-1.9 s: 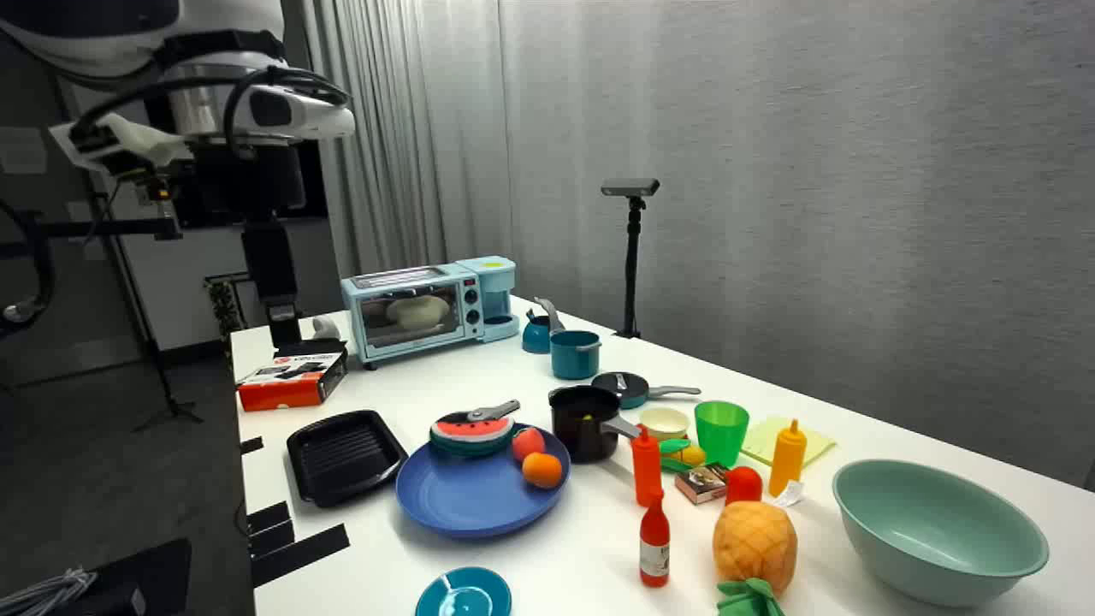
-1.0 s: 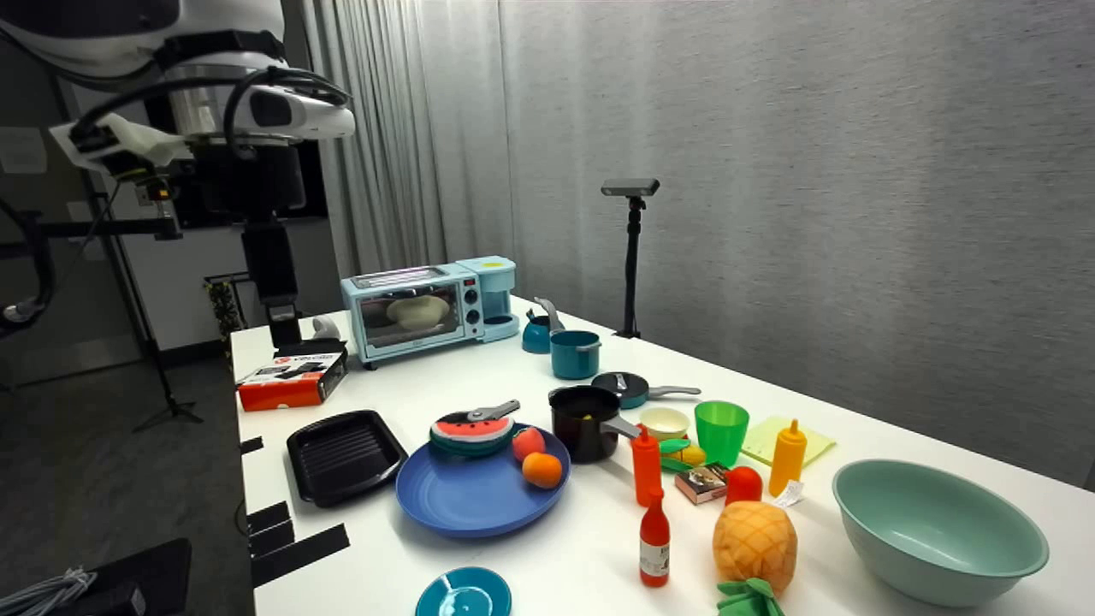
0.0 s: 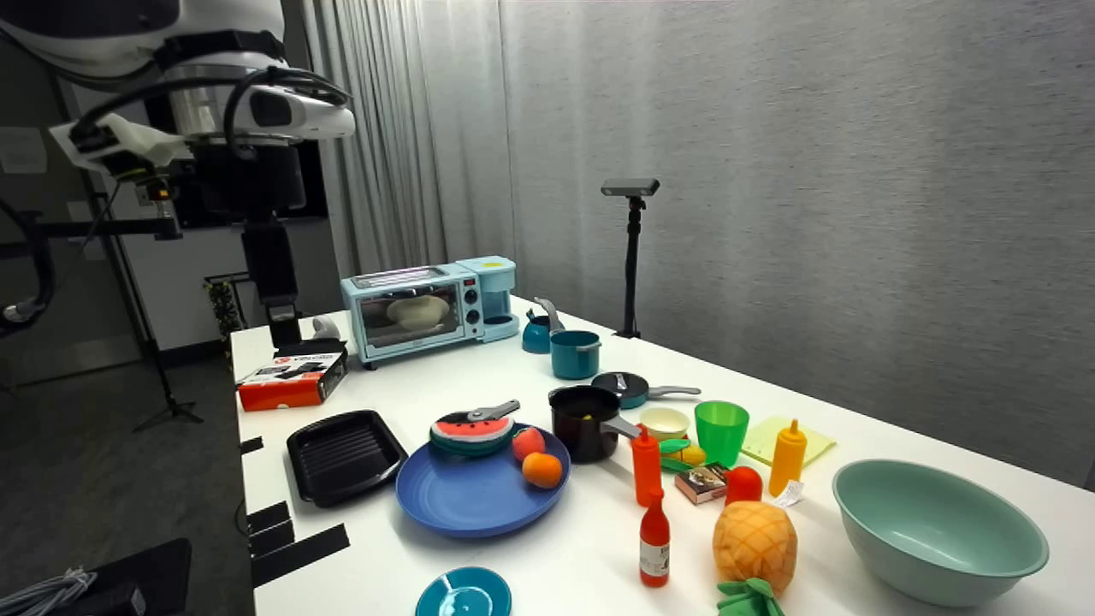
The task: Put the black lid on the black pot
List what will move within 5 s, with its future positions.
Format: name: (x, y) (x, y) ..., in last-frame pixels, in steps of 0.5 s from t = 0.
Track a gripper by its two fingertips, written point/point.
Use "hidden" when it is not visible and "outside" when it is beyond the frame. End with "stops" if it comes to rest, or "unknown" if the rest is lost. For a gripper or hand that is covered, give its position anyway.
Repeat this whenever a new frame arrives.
black lid with gray handle: (469, 418) (469, 418) (469, 418) (469, 418) (469, 418) (469, 418) (469, 418) (469, 418) (469, 418) (469, 413) (485, 397)
gripper: (290, 342)/(283, 322) (354, 340)/(338, 321) (441, 340)/(410, 327) (468, 354)/(435, 340) (468, 350)/(435, 337) (477, 353)/(444, 341) (495, 372)/(461, 364) (509, 399)/(483, 389) (509, 414)/(485, 399) (510, 410)/(499, 403) (521, 377)/(514, 373)

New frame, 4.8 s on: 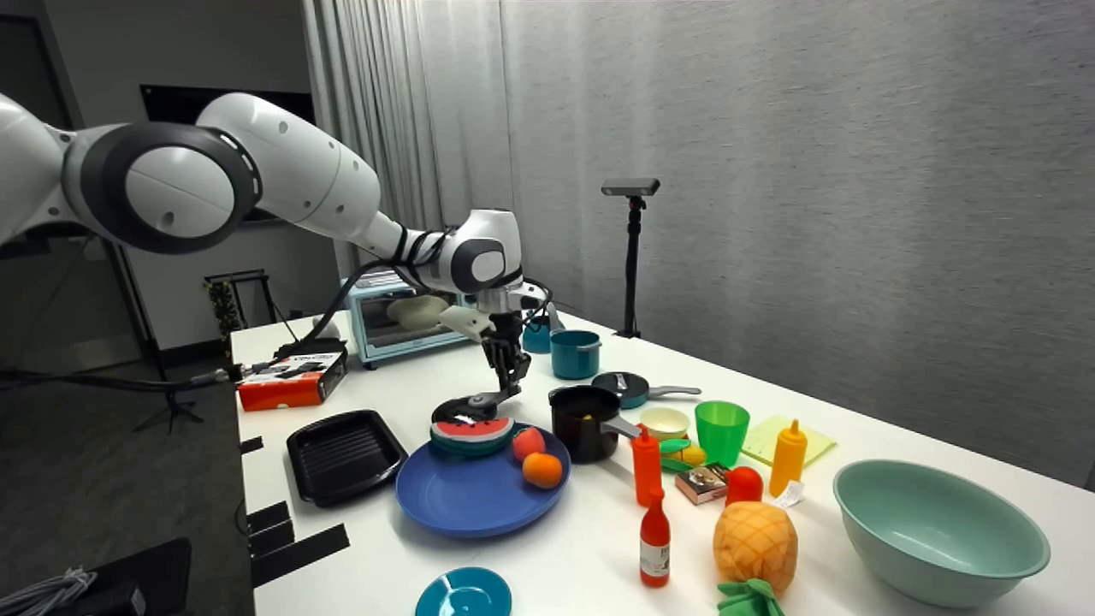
black lid with gray handle: (469, 407) (510, 382) (552, 357) (580, 365) (593, 388) (588, 394) (578, 395) (577, 396) (581, 393) (586, 393) (589, 402)
gripper: (513, 395)/(506, 391) (544, 346)/(537, 343) (606, 326)/(600, 322) (647, 368)/(645, 361) (650, 399)/(652, 389) (649, 406)/(651, 395) (634, 407)/(635, 398) (634, 406)/(635, 397) (635, 397)/(635, 390) (645, 387)/(645, 379) (644, 413)/(645, 404)

